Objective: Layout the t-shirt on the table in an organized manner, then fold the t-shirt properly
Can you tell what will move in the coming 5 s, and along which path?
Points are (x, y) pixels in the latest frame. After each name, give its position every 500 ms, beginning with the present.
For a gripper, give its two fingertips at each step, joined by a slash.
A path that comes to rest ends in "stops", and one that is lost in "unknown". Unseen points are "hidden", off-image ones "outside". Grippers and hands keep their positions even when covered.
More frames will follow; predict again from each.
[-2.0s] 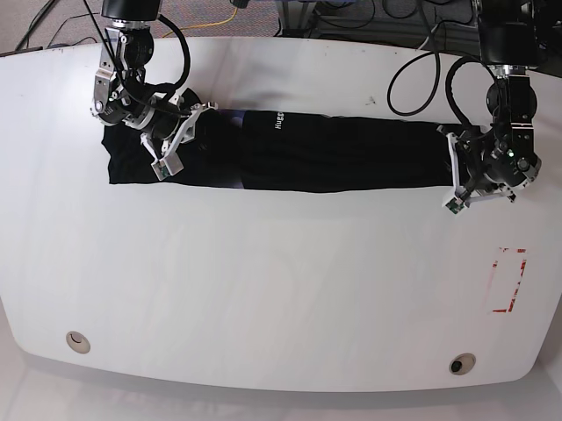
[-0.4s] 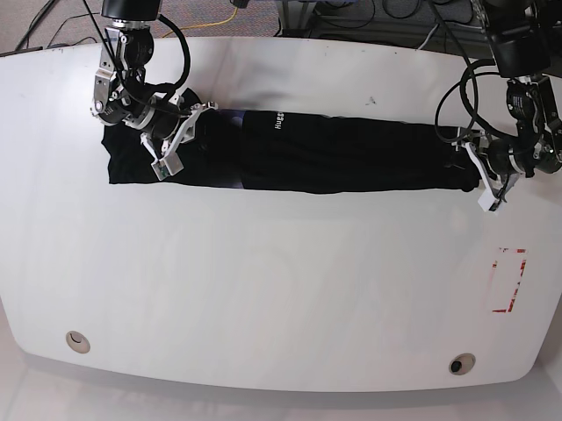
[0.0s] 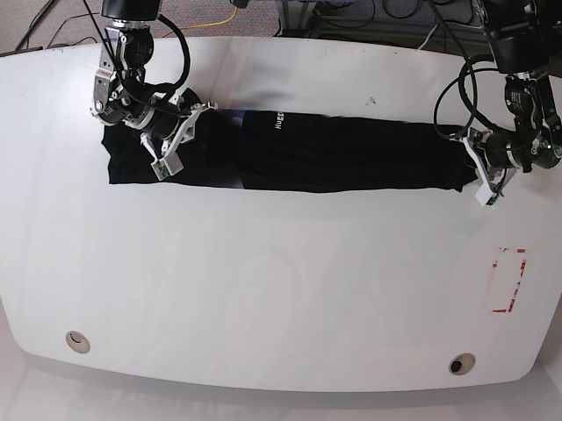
black t-shirt: (284, 151) (279, 153) (269, 157) (269, 161) (270, 163) (280, 159) (288, 158) (282, 157) (268, 154) (253, 153) (244, 152)
robot's left gripper: (452, 164)/(447, 162) (441, 167)/(437, 165) (397, 194)/(393, 192) (388, 216)/(384, 214) (407, 218)/(403, 215) (441, 187)/(438, 184) (460, 185)/(456, 182) (442, 182)/(438, 179) (388, 185)/(384, 182) (332, 184)/(329, 181) (313, 183)/(309, 180)

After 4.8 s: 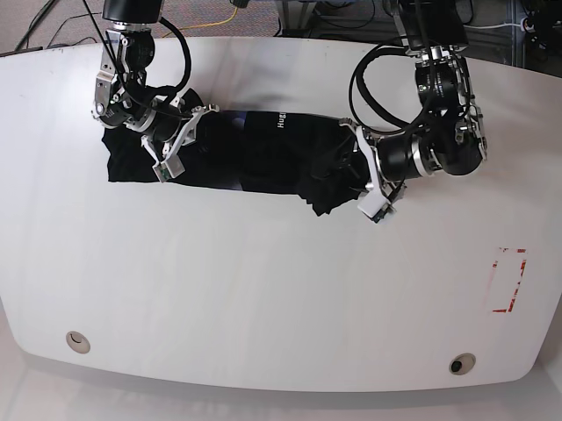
robot's left gripper: (316, 183)/(313, 179) (305, 183)/(302, 179) (302, 182)/(295, 175) (284, 183)/(268, 165) (283, 206)/(260, 179) (323, 248)/(297, 221) (354, 238)/(344, 229) (312, 204)/(312, 204) (277, 175)/(277, 174) (269, 161)/(269, 160) (276, 204)/(276, 204)

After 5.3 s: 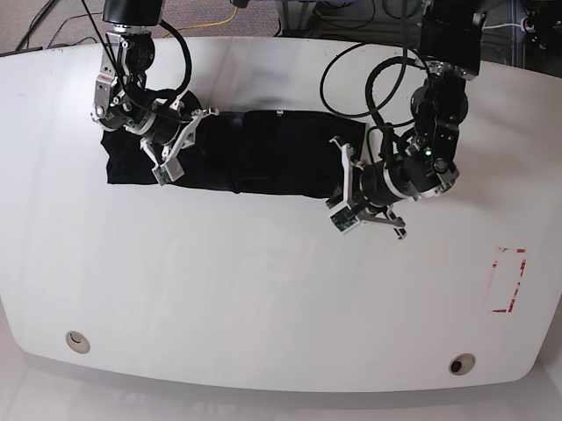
black t-shirt: (237, 152) (237, 152) (237, 152) (236, 151) (236, 151) (236, 151) (237, 151) (239, 151) (239, 151) (240, 156) (247, 161)
robot's left gripper: (326, 205)/(326, 205) (345, 182)/(345, 182) (349, 166)/(348, 166) stops
robot's right gripper: (214, 154)/(214, 155) (214, 155)/(214, 155) (213, 156)/(213, 157) (178, 200)/(162, 202) (123, 198)/(92, 191) (89, 185)/(65, 172) (108, 175)/(86, 162) (152, 174)/(126, 166) (137, 162)/(135, 161) (129, 181)/(126, 181) (173, 178)/(170, 179)

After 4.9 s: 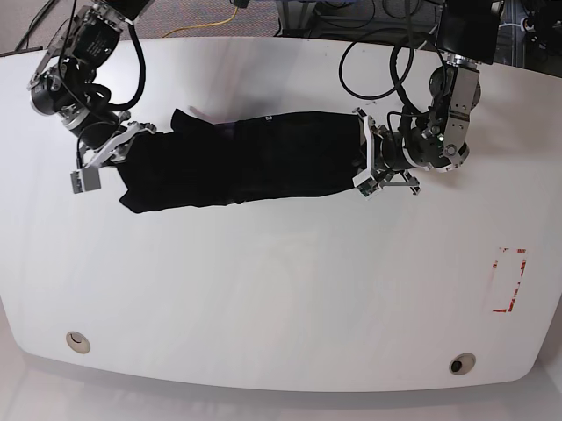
black t-shirt: (241, 161) (270, 159) (296, 160) (296, 160) (295, 159) (294, 159) (293, 159) (293, 159) (293, 159) (298, 158) (312, 156)
robot's right gripper: (159, 181)/(156, 181) (226, 181)/(223, 181) (287, 180)/(285, 181) (324, 173)/(322, 175) (323, 175)/(316, 180) (358, 161)/(327, 187) (294, 187)/(259, 209) (259, 204)/(234, 219) (222, 206)/(220, 206) (247, 184)/(246, 184) (284, 180)/(283, 180)

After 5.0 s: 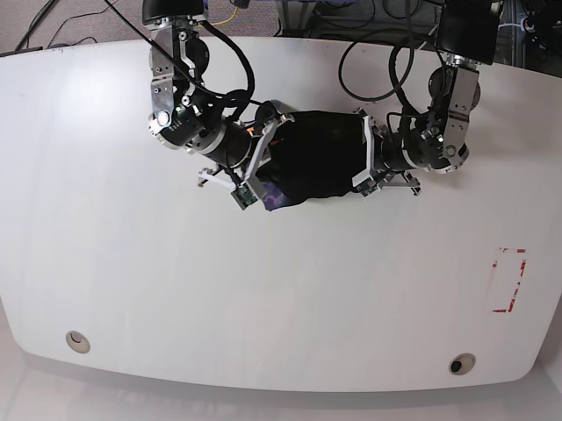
robot's left gripper: (352, 164)/(351, 164) (357, 189)/(357, 189) (370, 218)/(369, 217) (340, 224)/(339, 223) (329, 185)/(329, 185) (337, 172)/(336, 172) (341, 196)/(341, 196) (344, 176)/(343, 176) (337, 180)/(337, 180) (347, 188)/(347, 188) (344, 202)/(344, 202)
robot's right gripper: (284, 180)/(283, 180) (289, 174)/(288, 174) (280, 173)/(279, 174) (279, 198)/(278, 199) (284, 196)/(284, 196) (283, 192)/(282, 192) (261, 218)/(260, 219) (264, 169)/(264, 170) (270, 161)/(269, 161) (252, 176)/(251, 177) (265, 203)/(265, 203)

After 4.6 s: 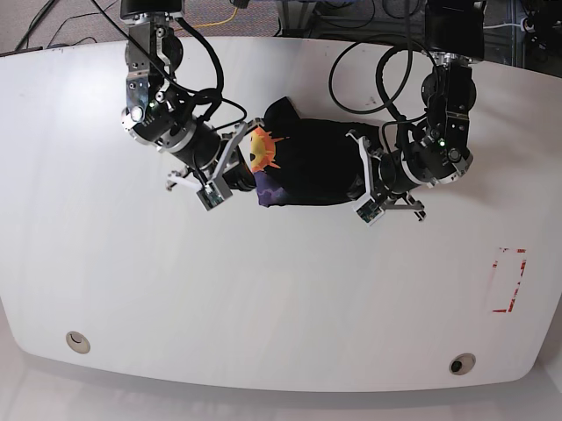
black t-shirt: (314, 160) (314, 159) (314, 158) (317, 160) (333, 171) (349, 181) (358, 188) (358, 189) (362, 185) stops
robot's left gripper: (347, 197)/(347, 196) (343, 200)/(343, 200) (343, 200)/(343, 200) (336, 175)/(336, 175) (333, 174)/(333, 174) (352, 213)/(352, 213) (360, 249)/(359, 249) (362, 213)/(362, 213) (365, 175)/(365, 175) (375, 184)/(375, 184) (386, 201)/(385, 201)
robot's right gripper: (252, 187)/(251, 187) (269, 201)/(268, 202) (286, 192)/(285, 192) (284, 208)/(283, 208) (278, 195)/(277, 195) (286, 154)/(285, 154) (291, 173)/(290, 173) (289, 214)/(288, 215) (303, 213)/(303, 214) (316, 181)/(315, 181) (335, 155)/(335, 155)

